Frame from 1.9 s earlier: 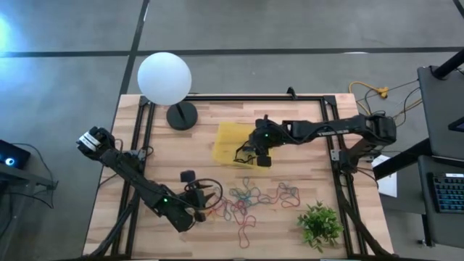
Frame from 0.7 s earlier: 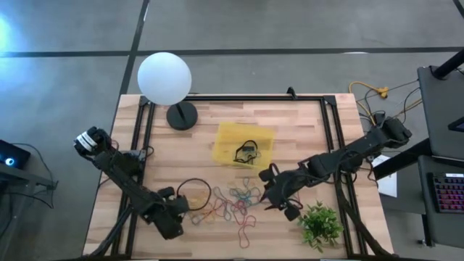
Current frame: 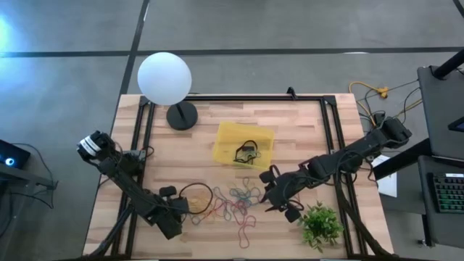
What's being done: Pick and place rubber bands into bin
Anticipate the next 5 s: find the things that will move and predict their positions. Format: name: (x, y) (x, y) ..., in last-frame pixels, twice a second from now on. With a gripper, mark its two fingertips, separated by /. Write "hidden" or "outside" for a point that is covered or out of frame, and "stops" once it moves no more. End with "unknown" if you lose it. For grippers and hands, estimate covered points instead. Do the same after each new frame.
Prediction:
green rubber band: (188, 213) (188, 213) (188, 213) (187, 212) (191, 204) (202, 186) (212, 169) (229, 149) (236, 146) stops
robot's left gripper: (180, 210)/(180, 216) (180, 210)/(181, 215) (181, 211)/(181, 214) (181, 212)/(181, 212) (189, 202)/(189, 202) (209, 176)/(209, 176) (229, 145)/(229, 145) (235, 131)/(235, 131) (237, 132)/(238, 136) (226, 155)/(227, 161) (217, 175)/(219, 181)

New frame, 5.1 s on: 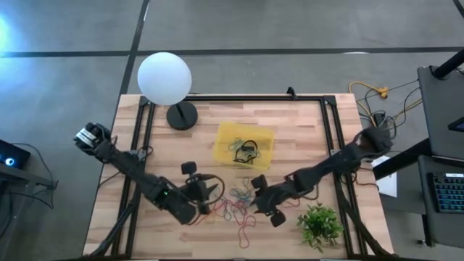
blue rubber band: (250, 199) (250, 199) (250, 199) (250, 199) (250, 199) (250, 199) (249, 198) (251, 187) (251, 174) (249, 163) (246, 152)
robot's right gripper: (254, 212)/(251, 206) (251, 208)/(249, 202) (253, 206)/(252, 202) (253, 205)/(252, 202) (254, 205)/(253, 202) (254, 205)/(253, 202) (253, 204)/(253, 204) (253, 186)/(253, 186) (252, 150)/(252, 150) (250, 140)/(250, 140) (250, 148)/(250, 142)

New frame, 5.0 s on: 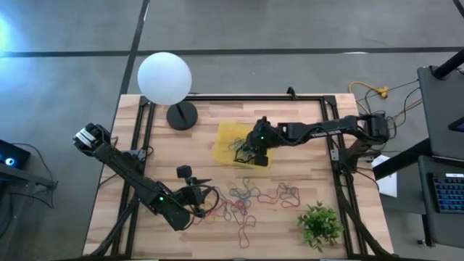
robot's left gripper: (212, 180)/(214, 186) (206, 196)/(206, 202) (199, 195)/(201, 200) (201, 200)/(204, 205) stops
robot's right gripper: (250, 148)/(250, 142) (261, 169)/(259, 161) (269, 193)/(266, 186) (268, 196)/(265, 190) stops

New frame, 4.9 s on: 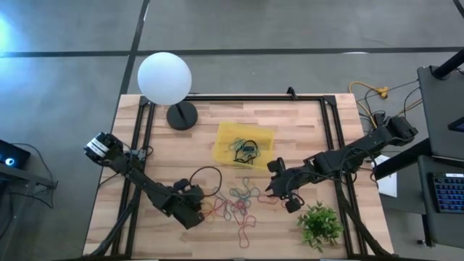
yellow rubber band: (201, 204) (201, 204) (202, 204) (203, 203) (207, 194) (219, 174) (232, 157) (241, 148) stops
robot's left gripper: (200, 200)/(202, 203) (201, 200)/(203, 203) (202, 201)/(202, 201) (203, 198)/(203, 198) (209, 186)/(209, 186) (226, 164)/(226, 164) (235, 139)/(235, 139) (237, 134)/(237, 135) (234, 142)/(236, 147) (222, 178)/(223, 182) (217, 179)/(218, 183)
robot's right gripper: (267, 196)/(266, 192) (267, 196)/(266, 192) (267, 196)/(266, 193) (267, 196)/(266, 193) (267, 196)/(266, 193) (267, 196)/(265, 193) (266, 196)/(265, 193) (266, 196)/(265, 193) (266, 196)/(265, 193) (256, 197)/(255, 195) (247, 188)/(247, 186)

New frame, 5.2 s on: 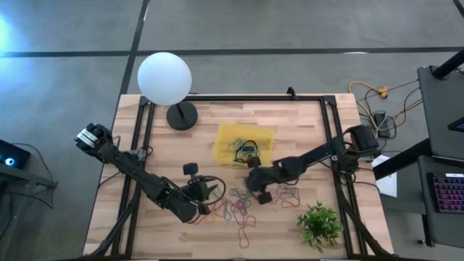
pale yellow rubber band: (249, 188) (249, 188) (249, 188) (249, 188) (248, 188) (249, 181) (250, 167) (250, 147) (249, 148) stops
robot's right gripper: (246, 184)/(246, 182) (249, 184)/(248, 180) (250, 184)/(248, 179) (250, 183)/(249, 181) (250, 182)/(250, 182) (248, 181)/(248, 181) (247, 159)/(247, 159) (250, 132)/(250, 132) (253, 136)/(253, 135) (253, 149)/(253, 142) (264, 187)/(262, 181)

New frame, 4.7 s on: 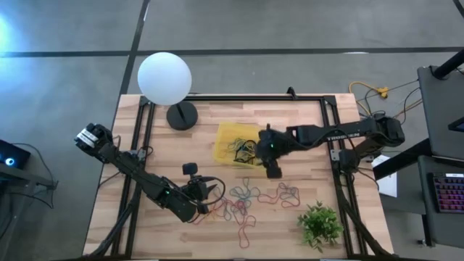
robot's right gripper: (257, 165)/(256, 158) (267, 193)/(266, 188) (262, 200)/(261, 196) (260, 205)/(259, 202) (260, 205)/(259, 201) (259, 203)/(258, 200) (258, 199)/(258, 199) (256, 194)/(256, 194) (254, 190)/(254, 190) (264, 191)/(264, 185) (263, 194)/(263, 185)

